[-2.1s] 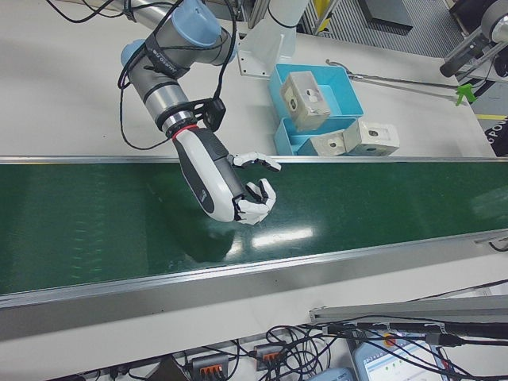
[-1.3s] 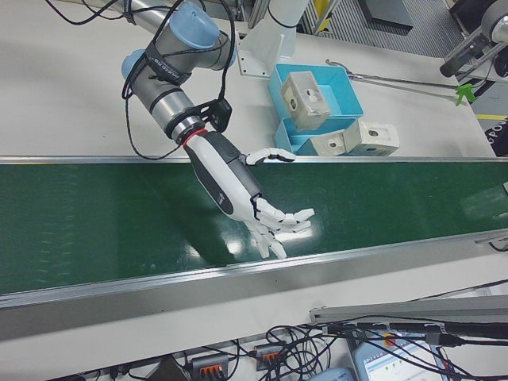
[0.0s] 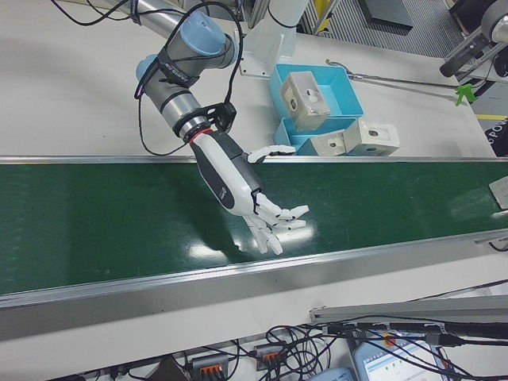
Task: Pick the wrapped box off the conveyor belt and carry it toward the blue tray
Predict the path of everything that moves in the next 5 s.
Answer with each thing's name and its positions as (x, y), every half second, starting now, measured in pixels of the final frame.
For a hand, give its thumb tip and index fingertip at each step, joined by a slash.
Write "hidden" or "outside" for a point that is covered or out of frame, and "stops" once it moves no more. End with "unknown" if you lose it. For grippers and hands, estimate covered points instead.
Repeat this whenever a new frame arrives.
plastic-wrapped white box: (506, 189) (506, 189) (506, 188) (505, 188) (503, 187) (497, 187) (490, 187) (484, 187) (478, 187) (471, 188) (465, 188)
white five-fingered robot hand: (294, 150)/(307, 208) (296, 151)/(309, 206) (298, 153)/(311, 203) (300, 153)/(314, 201) (303, 152)/(317, 198) (309, 146)/(325, 187) (311, 147)/(328, 182) (309, 156)/(325, 187) (307, 165)/(322, 191) (312, 164)/(327, 193) (321, 156)/(337, 193)

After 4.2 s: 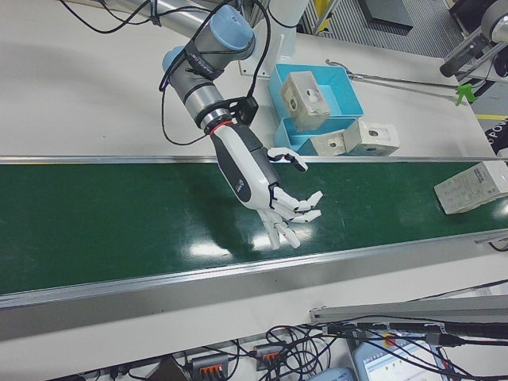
plastic-wrapped white box: (475, 187) (469, 188) (462, 188) (455, 188) (447, 189) (438, 189) (430, 190) (422, 190) (413, 190) (403, 190) (394, 190)
white five-fingered robot hand: (306, 169)/(321, 193) (316, 161)/(331, 193) (325, 153)/(341, 193) (332, 147)/(348, 192) (323, 151)/(337, 189) (307, 159)/(310, 185) (294, 165)/(288, 182) (289, 170)/(283, 184) (292, 172)/(289, 196) (296, 173)/(299, 211) (301, 174)/(308, 225)

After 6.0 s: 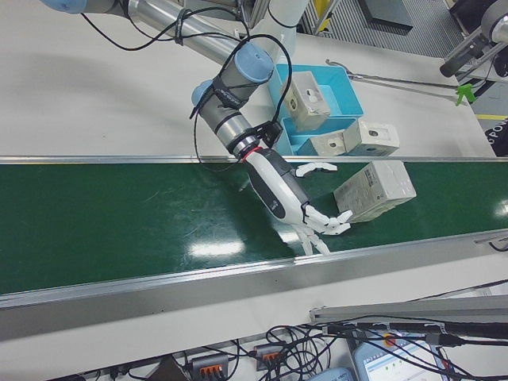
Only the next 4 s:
plastic-wrapped white box: (375, 191) (365, 191) (356, 191) (358, 178) (364, 163) (369, 148) (364, 130) (357, 112) (353, 102)
white five-fingered robot hand: (337, 168)/(351, 213) (339, 166)/(354, 213) (342, 164)/(357, 213) (341, 154)/(363, 198) (339, 141)/(371, 180) (338, 129)/(378, 161) (335, 113)/(374, 144) (331, 98)/(366, 127) (329, 88)/(362, 117)

